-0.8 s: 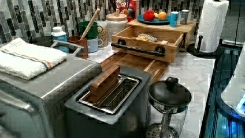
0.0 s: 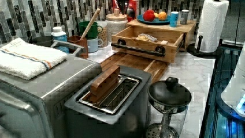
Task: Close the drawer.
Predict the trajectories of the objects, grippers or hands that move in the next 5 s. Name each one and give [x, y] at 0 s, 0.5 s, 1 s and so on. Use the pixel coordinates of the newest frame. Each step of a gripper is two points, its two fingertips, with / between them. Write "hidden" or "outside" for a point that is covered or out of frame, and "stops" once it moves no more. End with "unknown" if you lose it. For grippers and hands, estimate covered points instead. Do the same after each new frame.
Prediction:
wooden drawer with black handle: [149, 43] [149, 43] [149, 43] [149, 43] [149, 43] [149, 43] [149, 43] [149, 42] [151, 40] [155, 38] [156, 37]
black robot gripper: [119, 11]/[127, 10] [117, 16]/[131, 14] [114, 22]/[122, 18] [113, 30]/[115, 29] [119, 43]/[121, 42] [126, 57]/[128, 56] [129, 56]/[130, 55] [131, 52]/[132, 51] [133, 50]/[134, 49] [140, 46]/[141, 45] [143, 44]/[144, 43]

